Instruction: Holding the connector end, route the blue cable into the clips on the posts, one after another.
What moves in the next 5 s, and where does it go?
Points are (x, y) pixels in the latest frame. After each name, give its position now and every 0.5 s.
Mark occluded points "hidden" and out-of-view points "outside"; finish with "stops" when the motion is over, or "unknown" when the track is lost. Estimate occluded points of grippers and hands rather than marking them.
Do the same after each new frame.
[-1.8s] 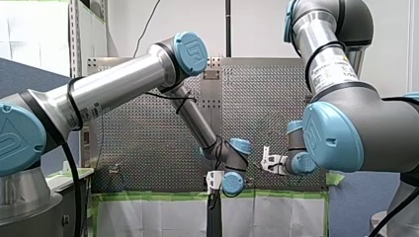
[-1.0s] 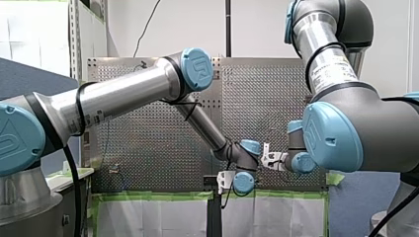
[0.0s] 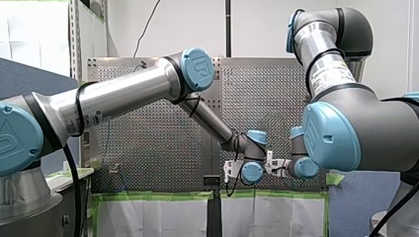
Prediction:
blue cable: (179, 113) (180, 113) (181, 113) (181, 113) (181, 113) (181, 113) (179, 115) (177, 118) (176, 121) (174, 123) (174, 125)
robot's left gripper: (255, 167) (259, 169) (259, 171) (252, 170) (256, 166) (254, 160) (247, 160) (244, 160) (245, 167) (245, 172) (246, 177)
robot's right gripper: (281, 171) (286, 170) (287, 169) (288, 167) (288, 167) (286, 168) (286, 168) (286, 168) (287, 168) (289, 177) (289, 172)

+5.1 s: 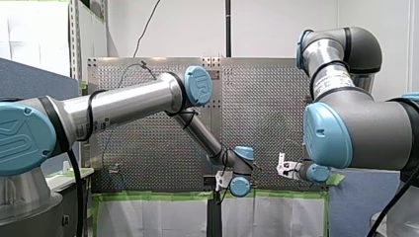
robot's left gripper: (246, 177) (247, 174) (250, 173) (250, 172) (246, 175) (243, 172) (241, 164) (239, 164) (240, 164) (241, 170) (247, 166)
robot's right gripper: (289, 171) (290, 169) (292, 168) (292, 167) (292, 166) (292, 169) (291, 164) stops

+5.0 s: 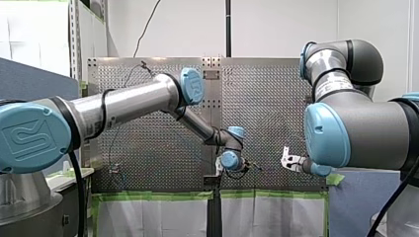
robot's left gripper: (247, 166) (249, 166) (251, 173) (257, 171) (257, 171) (261, 170) (260, 155) (248, 144) (236, 142) (218, 138) (207, 126)

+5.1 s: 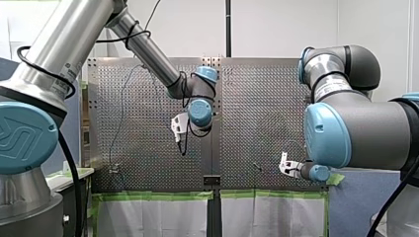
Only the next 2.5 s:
robot's left gripper: (206, 124) (200, 114) (193, 110) (184, 125) stops
robot's right gripper: (287, 170) (287, 170) (291, 170) (292, 158) (292, 146) (292, 146)

